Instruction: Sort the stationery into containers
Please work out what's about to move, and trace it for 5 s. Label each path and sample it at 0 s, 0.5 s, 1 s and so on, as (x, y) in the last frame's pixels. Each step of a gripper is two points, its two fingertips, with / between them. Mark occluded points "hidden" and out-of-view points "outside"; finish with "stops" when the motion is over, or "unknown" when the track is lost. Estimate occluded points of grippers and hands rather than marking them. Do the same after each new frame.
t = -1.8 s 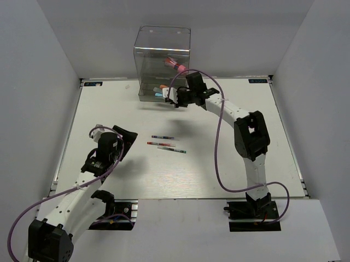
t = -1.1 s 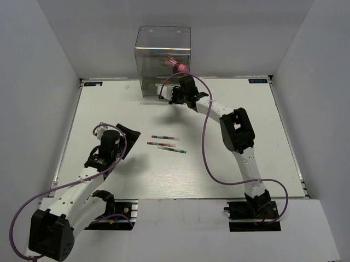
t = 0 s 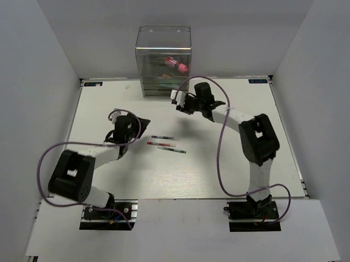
clear bottom drawer: (166, 86) (166, 85) (166, 85) (167, 85) (166, 86) (164, 95) stops
purple pen: (166, 138) (166, 138) (166, 138) (166, 138) (166, 138) (166, 138) (166, 138) (166, 138) (165, 136) (162, 135) (163, 107)
robot's left gripper: (146, 126)/(149, 120) (163, 106)/(164, 100) (165, 95)/(166, 88) (168, 93)/(169, 89) (167, 91)/(167, 91) (165, 99)/(165, 99) (163, 108)/(166, 101) (152, 121)/(159, 113) (133, 141)/(143, 127) (141, 152)/(149, 136) (146, 153)/(153, 139)
robot's right gripper: (179, 107)/(180, 103) (191, 120)/(192, 118) (195, 122)/(197, 119) (196, 122)/(197, 119) (196, 122)/(197, 119) (195, 126)/(196, 121) (193, 132)/(194, 124) (181, 139)/(181, 133) (176, 141)/(176, 135) (176, 135)/(176, 135) (176, 113)/(176, 113)

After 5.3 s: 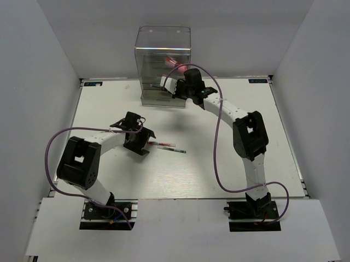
purple pen: (164, 88) (167, 93) (170, 97) stops
red pen: (161, 144) (161, 144) (161, 144) (161, 146) (162, 142) (167, 106) (167, 98) (165, 101) stops
green pen: (172, 150) (172, 150) (172, 150) (168, 169) (166, 182) (166, 183) (166, 183) (166, 183) (166, 183) (166, 183) (164, 163)
robot's left gripper: (148, 151)/(155, 138) (150, 150)/(157, 136) (154, 146)/(157, 139) (155, 145)/(157, 143) (156, 141)/(157, 140) (162, 99)/(163, 96) (161, 98)/(161, 96) (160, 99)/(161, 88) (153, 102)/(157, 89) (133, 141)/(143, 128) (124, 144)/(134, 130)
robot's right gripper: (175, 91)/(175, 90) (179, 96)/(179, 93) (183, 104)/(184, 96) (183, 112)/(188, 99) (187, 125)/(192, 108) (193, 148)/(194, 133) (194, 150)/(194, 134) (194, 158)/(192, 140) (189, 171)/(182, 156) (179, 179)/(174, 169) (174, 170)/(174, 170)

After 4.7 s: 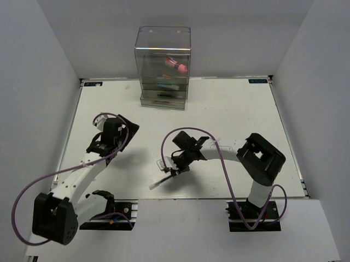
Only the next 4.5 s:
clear bottom drawer: (164, 97) (164, 97) (164, 97) (164, 97) (164, 97) (164, 97) (164, 97) (165, 90) (165, 87) (166, 86)
purple pen: (170, 96) (170, 96) (170, 96) (170, 96) (170, 96) (170, 96) (170, 96) (172, 90) (172, 87) (172, 85)
red pen: (165, 103) (165, 103) (165, 103) (165, 103) (165, 103) (165, 103) (165, 103) (166, 96) (167, 93) (167, 92)
green pen: (163, 180) (165, 148) (167, 116) (170, 96) (170, 96) (170, 97) (170, 97) (171, 91) (171, 88) (171, 87)
robot's left gripper: (127, 140)/(137, 126) (124, 146)/(135, 132) (127, 148)/(137, 134) (127, 149)/(137, 135) (128, 150)/(139, 136) (129, 149)/(139, 136) (129, 149)/(140, 136) (130, 150)/(141, 136) (130, 150)/(140, 136) (131, 146)/(141, 133)
robot's right gripper: (173, 174)/(173, 173) (178, 152)/(178, 152) (176, 106)/(176, 106) (179, 94)/(179, 93) (176, 96)/(176, 94) (168, 102)/(168, 102) (171, 108)/(171, 108) (176, 101)/(176, 101) (176, 96)/(176, 96) (177, 119)/(179, 106)

